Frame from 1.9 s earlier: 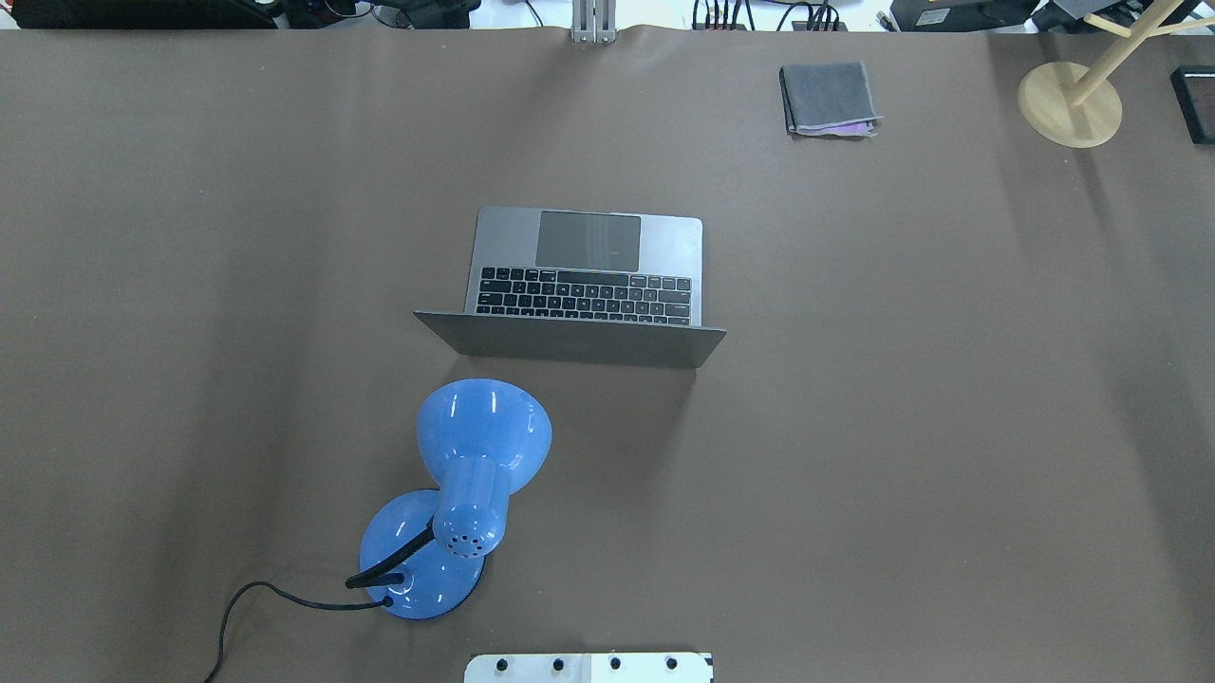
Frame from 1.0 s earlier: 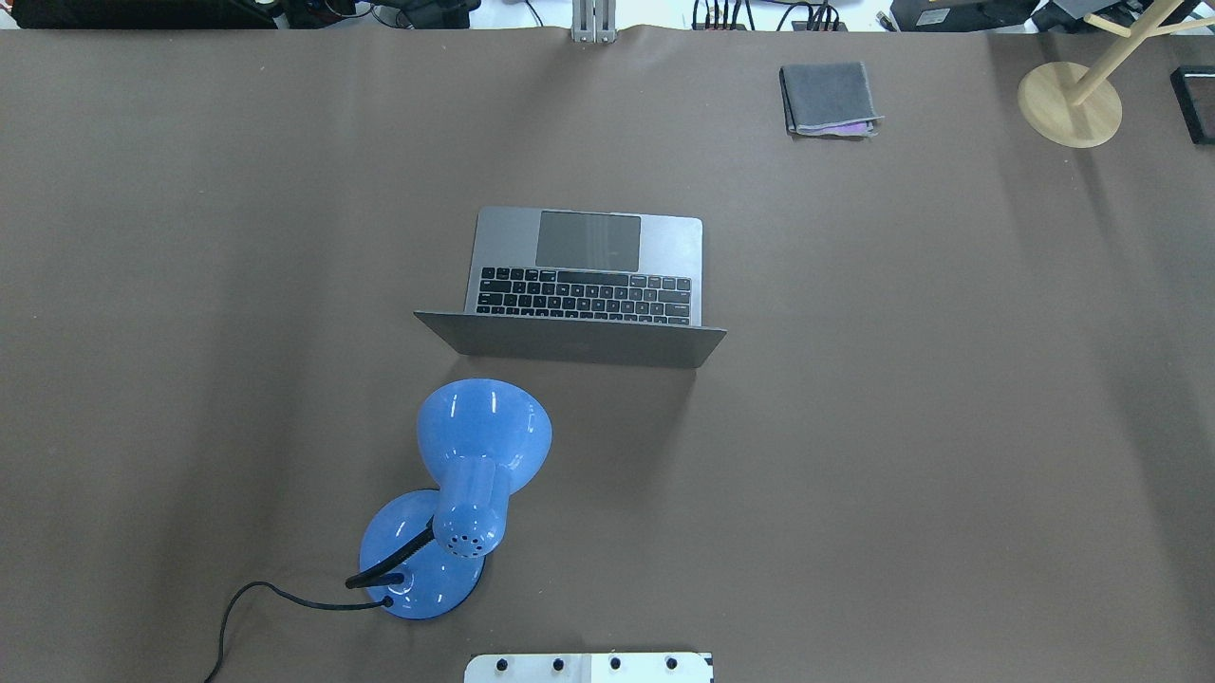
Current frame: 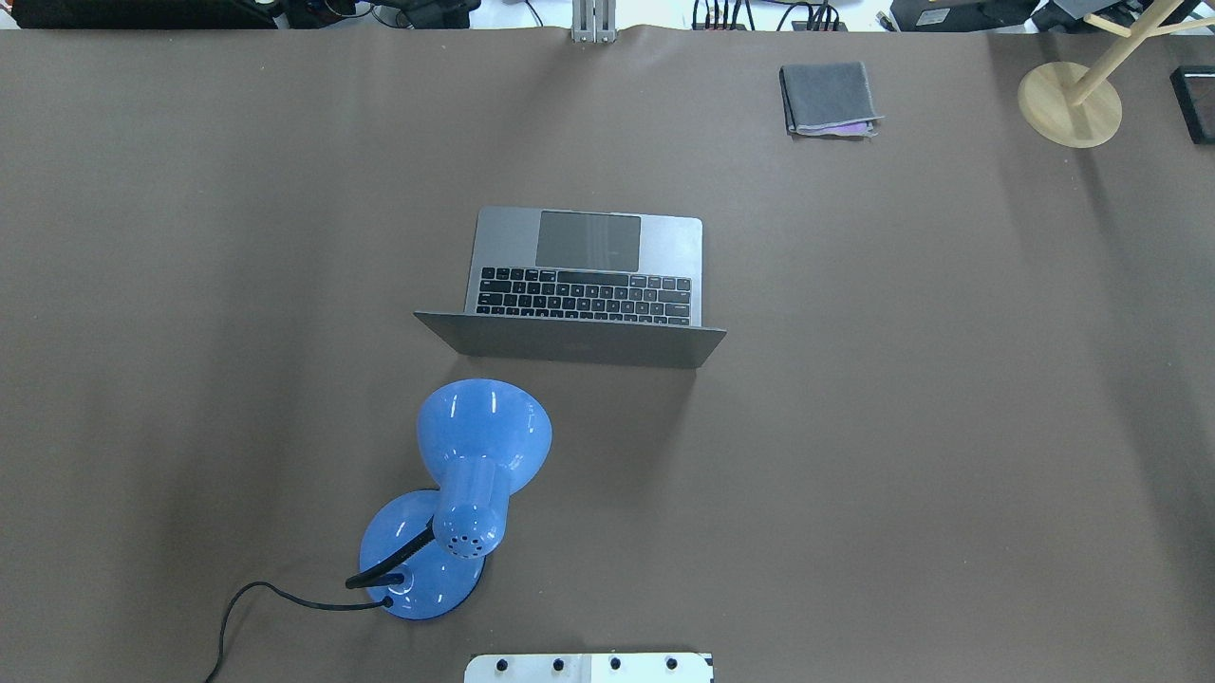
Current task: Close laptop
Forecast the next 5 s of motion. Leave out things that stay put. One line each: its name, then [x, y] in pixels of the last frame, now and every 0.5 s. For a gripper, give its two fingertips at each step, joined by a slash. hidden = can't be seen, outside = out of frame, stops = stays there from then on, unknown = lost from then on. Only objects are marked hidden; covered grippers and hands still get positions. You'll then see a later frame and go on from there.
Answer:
robot's left gripper: outside outside [54, 216]/[92, 244] [235, 284]/[268, 300] [341, 367]/[350, 372] [415, 407]/[415, 407] [450, 397]/[450, 397] [451, 353]/[451, 353] [450, 286]/[450, 286] [463, 248]/[463, 248] [473, 227]/[473, 227]
robot's right gripper: outside [1210, 308]/outside [1060, 324]/[1112, 321] [945, 369]/[986, 374] [876, 408]/[877, 409] [772, 406]/[772, 406] [716, 386]/[716, 386] [706, 341]/[706, 341] [701, 302]/[701, 302] [708, 262]/[708, 262] [706, 215]/[706, 215]

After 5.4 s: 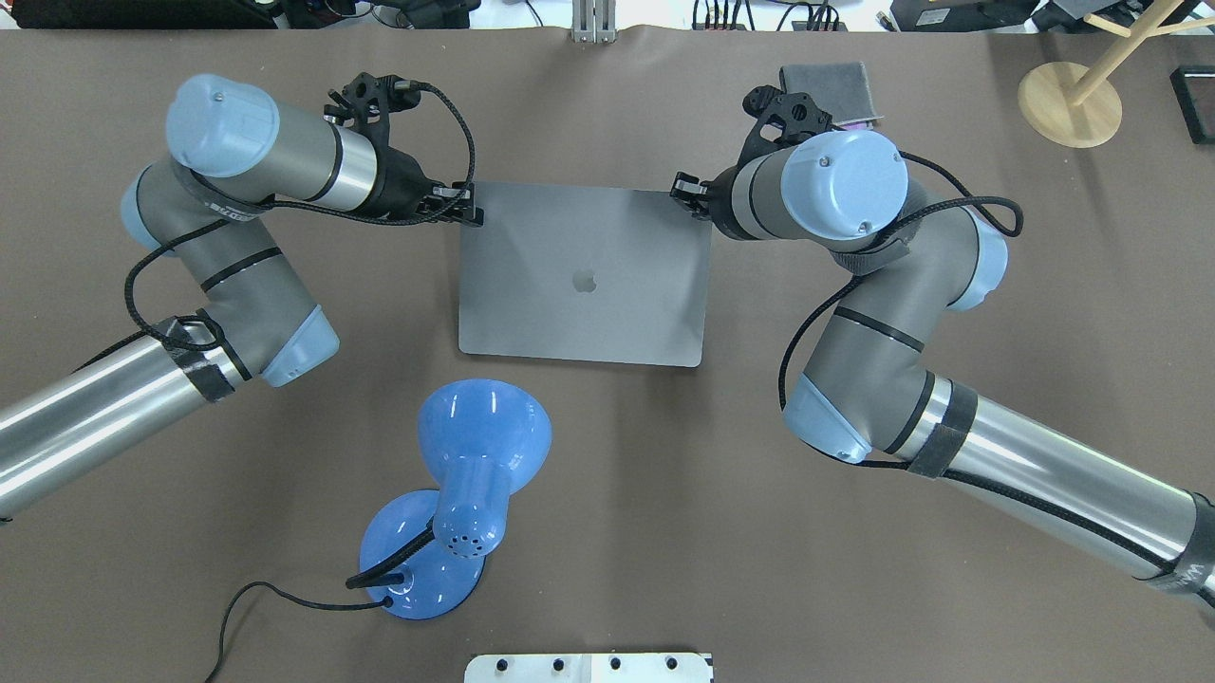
robot's left gripper: [480, 221]/[480, 221] [491, 228]/[491, 228] [478, 207]/[478, 207] [341, 183]/[372, 185] [93, 128]/[166, 156] outside outside outside outside stops
robot's right gripper: [700, 212]/[700, 212] [697, 218]/[697, 218] [731, 197]/[732, 197] [843, 188]/[884, 195] [1041, 220]/[1127, 214] outside outside outside stops

